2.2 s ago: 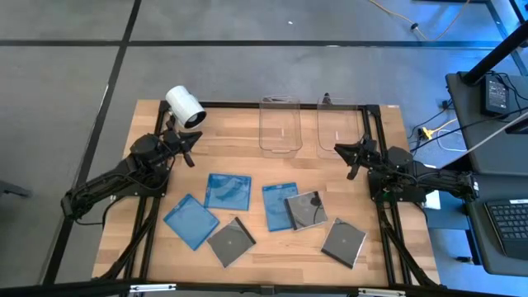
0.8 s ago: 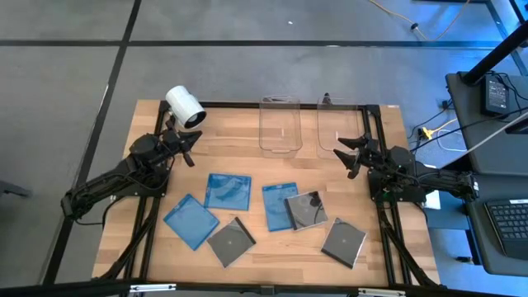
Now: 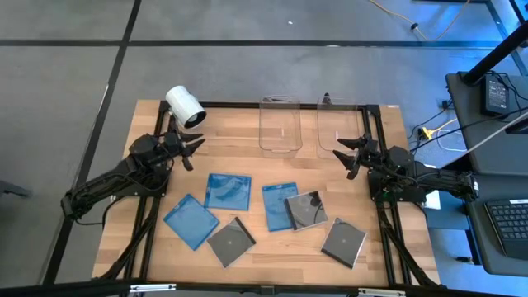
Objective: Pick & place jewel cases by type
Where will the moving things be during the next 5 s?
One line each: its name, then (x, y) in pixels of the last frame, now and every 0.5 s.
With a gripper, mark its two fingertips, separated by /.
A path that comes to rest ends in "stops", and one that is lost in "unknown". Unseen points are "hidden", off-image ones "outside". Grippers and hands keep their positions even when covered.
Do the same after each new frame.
robot's left gripper: (203, 135)/(205, 139) (200, 129)/(205, 138) (204, 139)/(205, 150) (236, 156)/(237, 168) (271, 189)/(268, 199) (288, 196)/(284, 205) (293, 202)/(290, 209) (292, 205)/(291, 208) (289, 204)/(289, 204) stops
robot's right gripper: (333, 150)/(338, 140) (333, 151)/(338, 140) (333, 156)/(335, 145) (323, 163)/(324, 154) (319, 181)/(323, 176) (319, 188)/(324, 183) (320, 190)/(326, 186) (320, 190)/(326, 186) (320, 188)/(326, 185) (318, 194)/(325, 191) (314, 196)/(319, 192)

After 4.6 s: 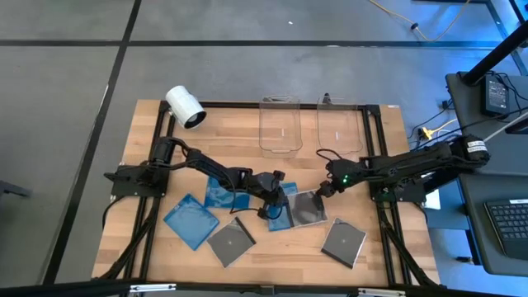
black CD jewel case: (307, 209) (307, 207) (306, 205) (306, 203) (306, 201) (304, 201) (302, 201) (298, 202) (298, 197) (297, 175) (296, 153)
robot's left gripper: (288, 201)/(288, 201) (288, 201)/(288, 201) (289, 199)/(289, 200) (289, 196)/(289, 196) (290, 190)/(289, 191) (290, 183)/(290, 183) (281, 168)/(281, 168) (257, 150)/(257, 150) (249, 150)/(249, 151) (243, 155)/(243, 155) (244, 155)/(244, 156)
robot's right gripper: (315, 193)/(322, 190) (313, 197)/(319, 193) (310, 198)/(314, 194) (311, 199)/(314, 196) (312, 198)/(313, 197) (311, 199)/(312, 198) (307, 196)/(307, 194) (306, 194)/(306, 193) (304, 191)/(304, 191) (302, 179)/(302, 179) (310, 146)/(310, 146)

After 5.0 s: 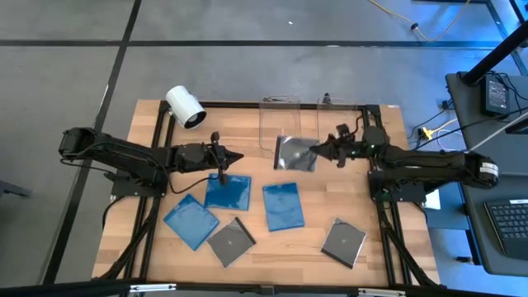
black CD jewel case: (296, 153) (295, 138) (295, 122) (287, 125) (280, 127) stops
robot's right gripper: (310, 146)/(310, 146) (314, 123)/(314, 123) (303, 116)/(304, 116) (291, 116)/(292, 116) (287, 120)/(288, 120) stops

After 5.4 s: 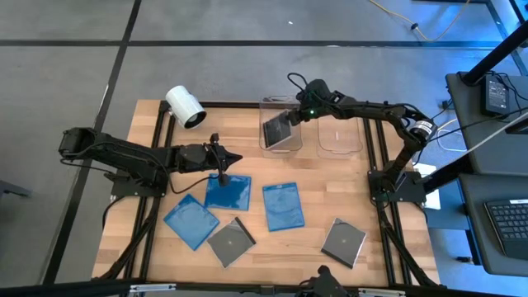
robot's left gripper: (242, 157)/(243, 157) (242, 157)/(243, 157) (242, 157)/(243, 157) (242, 157)/(243, 157) (242, 157)/(243, 157) (242, 156)/(243, 157) (242, 154)/(244, 160) (247, 167)/(245, 179) (256, 183)/(254, 195) (260, 190)/(262, 200) (258, 196)/(258, 207)
robot's right gripper: (285, 118)/(289, 116) (287, 117)/(290, 114) (294, 117)/(297, 112) (284, 127)/(285, 121) (278, 162)/(278, 155) (283, 165)/(283, 159) (290, 184)/(290, 177) (304, 196)/(304, 189) (309, 197)/(309, 191) (304, 198)/(304, 191) (303, 194)/(304, 188)

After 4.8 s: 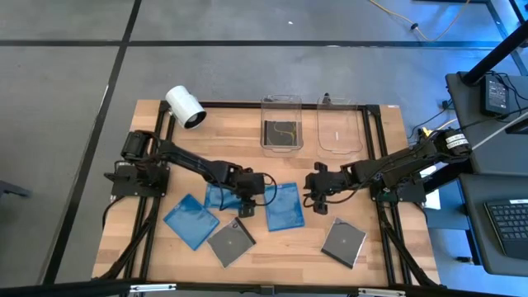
blue Blu-ray case: (283, 206) (284, 206) (284, 206) (285, 206) (285, 206) (285, 206) (286, 207) (289, 210) (292, 212) stops
robot's left gripper: (256, 195)/(257, 205) (258, 200)/(257, 210) (263, 201)/(264, 209) (266, 201)/(267, 207) (266, 202)/(267, 207) (266, 202)/(267, 207) (266, 202)/(267, 207) (269, 208)/(270, 213) (273, 214)/(274, 218) (277, 213)/(277, 216) (277, 213)/(277, 214)
robot's right gripper: (303, 195)/(304, 189) (302, 193)/(305, 189) (302, 193)/(306, 189) (306, 189)/(309, 185) (307, 196)/(311, 191) (302, 199)/(311, 191) (297, 201)/(306, 195) (291, 202)/(299, 197) stops

